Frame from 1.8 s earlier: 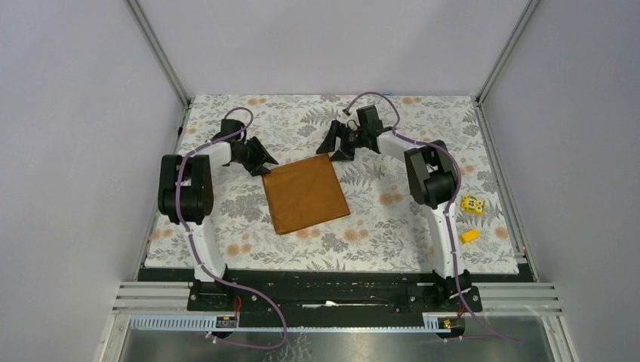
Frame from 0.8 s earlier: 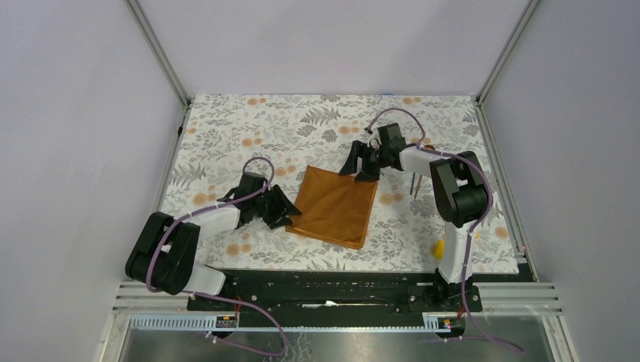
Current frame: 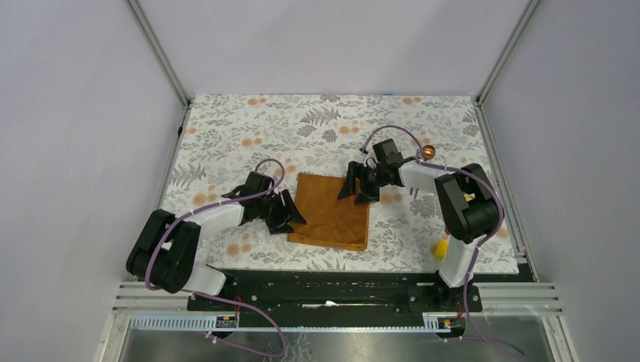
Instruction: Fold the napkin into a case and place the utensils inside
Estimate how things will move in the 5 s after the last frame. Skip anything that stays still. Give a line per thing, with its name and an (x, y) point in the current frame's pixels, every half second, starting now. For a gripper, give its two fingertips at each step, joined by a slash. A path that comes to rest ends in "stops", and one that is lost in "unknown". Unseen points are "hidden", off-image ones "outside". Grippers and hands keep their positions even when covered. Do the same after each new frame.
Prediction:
robot's left gripper: (293, 230)/(305, 222) (307, 242)/(323, 234) (313, 234)/(329, 228) (308, 245)/(324, 238) (310, 245)/(326, 238) (310, 246)/(326, 239) (307, 238)/(325, 231) (283, 230)/(302, 218) (279, 233)/(298, 220) (278, 232)/(297, 219) (283, 229)/(301, 217)
robot's right gripper: (339, 197)/(355, 202) (347, 175)/(365, 178) (378, 217)/(392, 224) (375, 225)/(384, 230) (374, 227)/(382, 232) (376, 227)/(379, 228) (364, 224)/(364, 224) (315, 197)/(315, 197) (303, 184)/(303, 184) (298, 188)/(298, 188) (294, 183)/(304, 187)

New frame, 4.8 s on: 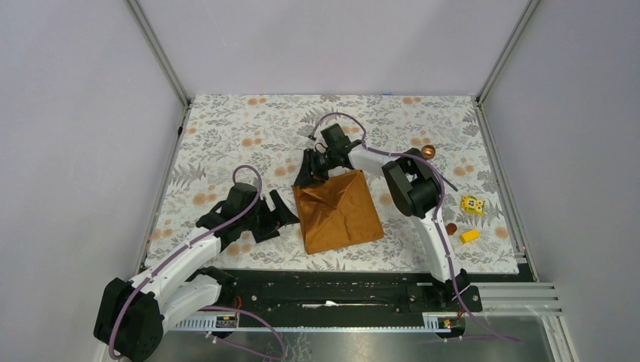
robot's left gripper: (279, 232)/(298, 220) (308, 193)/(314, 188) (305, 186)/(306, 185) (304, 188)/(304, 188) (302, 189)/(302, 189) (302, 190)/(302, 190) (298, 190)/(298, 190) (297, 189)/(297, 189) (297, 189)/(297, 189) (280, 172)/(287, 166) (252, 180)/(260, 172)
robot's right gripper: (295, 185)/(300, 188) (318, 157)/(327, 163) (336, 169)/(343, 174) (309, 184)/(321, 187) (300, 227)/(309, 231) (301, 234)/(312, 238) (299, 242)/(309, 245) (299, 242)/(310, 242) (296, 247)/(308, 247) (293, 235)/(311, 225) (298, 246)/(306, 241)

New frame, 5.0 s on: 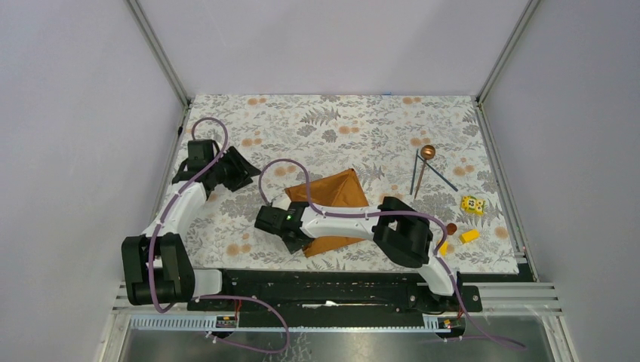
orange-brown cloth napkin: (332, 212) (332, 212) (332, 212) (333, 210) (335, 207) (333, 209) (311, 208) (226, 214) (249, 214) (271, 213) (276, 213)
robot's left gripper: (252, 179)/(260, 171) (250, 184)/(258, 176) (249, 186)/(259, 176) (250, 193)/(263, 179) (282, 209)/(293, 194) (292, 199)/(298, 190) (271, 187)/(271, 187) (246, 165)/(246, 165) (297, 177)/(301, 175) (298, 190)/(315, 187) (310, 219)/(320, 221)
robot's right gripper: (298, 246)/(306, 242) (295, 244)/(305, 237) (300, 247)/(307, 242) (306, 241)/(306, 241) (307, 227)/(307, 227) (311, 230)/(311, 230) (287, 229)/(287, 229) (260, 218)/(260, 218) (314, 223)/(315, 224) (323, 233)/(329, 234) (320, 232)/(324, 233)

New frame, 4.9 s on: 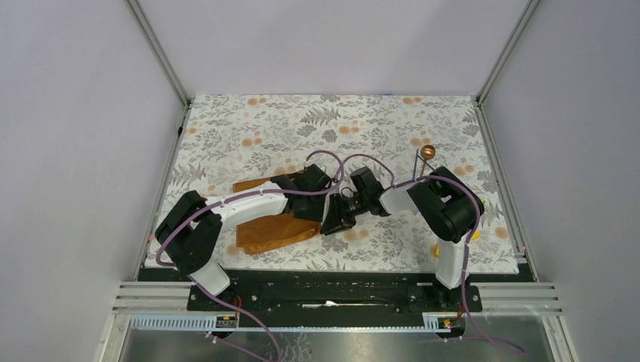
orange-brown cloth napkin: (276, 213) (276, 213) (277, 213) (279, 213) (281, 213) (291, 212) (301, 211) stops
robot's left gripper: (310, 217)/(320, 219) (309, 229)/(316, 230) (315, 229)/(317, 230) (311, 229)/(322, 231) (290, 203)/(312, 202) (270, 200)/(290, 193) (243, 197)/(267, 184) (201, 214)/(217, 189) (196, 214)/(212, 189) (204, 210)/(219, 186) (233, 215)/(245, 193)
robot's right gripper: (321, 232)/(324, 233) (320, 231)/(322, 231) (321, 232)/(321, 232) (322, 233)/(323, 233) (317, 229)/(324, 230) (336, 222)/(336, 222) (333, 195)/(354, 187) (274, 254)/(288, 245) (279, 252)/(290, 244) (290, 244)/(290, 244) (296, 230)/(296, 230)

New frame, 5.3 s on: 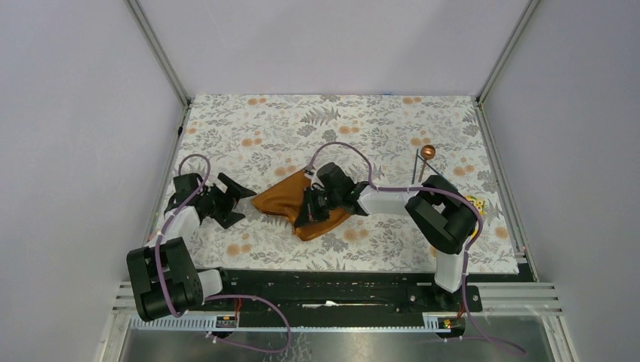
orange-brown cloth napkin: (306, 203) (307, 201) (309, 198) (312, 196) (318, 196) (326, 198) (314, 196) (307, 200) stops
robot's left gripper: (244, 214)/(255, 193) (254, 211)/(263, 190) (259, 206)/(265, 193) (263, 198)/(266, 192) (275, 178)/(275, 178) (289, 175)/(290, 174) (270, 180)/(271, 179) (258, 195)/(262, 188) (253, 201)/(266, 185) (257, 206)/(270, 193) (262, 194)/(263, 193)
robot's right gripper: (296, 225)/(296, 225) (305, 211)/(305, 211) (307, 210)/(307, 210) (308, 210)/(308, 210) (318, 210)/(318, 210) (326, 220)/(326, 220) (313, 220)/(313, 220) (303, 230)/(303, 230) stops

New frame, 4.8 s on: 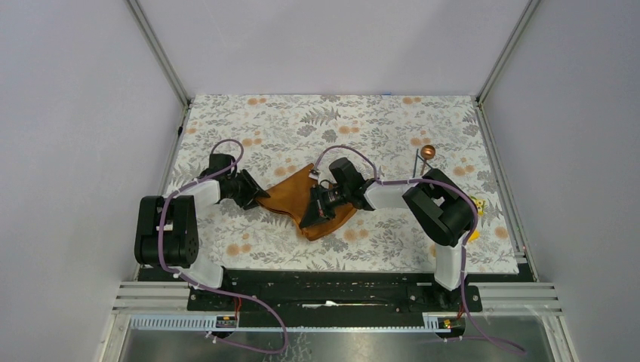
robot's left gripper: (262, 202)/(268, 195) (262, 194)/(262, 194) (268, 194)/(268, 194) (276, 194)/(276, 194) (276, 192)/(276, 192) (276, 192)/(276, 192) (274, 191)/(277, 189) (268, 182)/(287, 168) (274, 184)/(275, 183) (284, 178)/(284, 178) (287, 182)/(287, 182)
robot's right gripper: (300, 226)/(300, 226) (299, 235)/(299, 235) (303, 238)/(303, 238) (310, 240)/(315, 240) (307, 221)/(319, 215) (298, 218)/(306, 215) (296, 215)/(296, 215) (303, 208)/(303, 208) (304, 210)/(304, 210) (304, 209)/(304, 209) (308, 208)/(314, 207)

